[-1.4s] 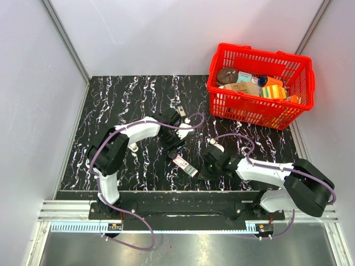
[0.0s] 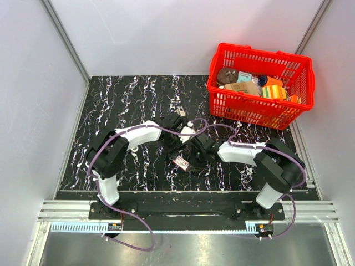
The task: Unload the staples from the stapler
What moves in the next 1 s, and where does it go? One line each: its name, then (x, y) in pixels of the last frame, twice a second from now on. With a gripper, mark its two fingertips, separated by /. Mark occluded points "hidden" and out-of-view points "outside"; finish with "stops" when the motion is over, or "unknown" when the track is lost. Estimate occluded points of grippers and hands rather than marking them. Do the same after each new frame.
left gripper: (170, 158)/(177, 155) (154, 144)/(162, 140) (139, 129)/(146, 125)
right gripper: (187, 171)/(190, 166) (190, 167)/(189, 164) (193, 163)/(187, 161)

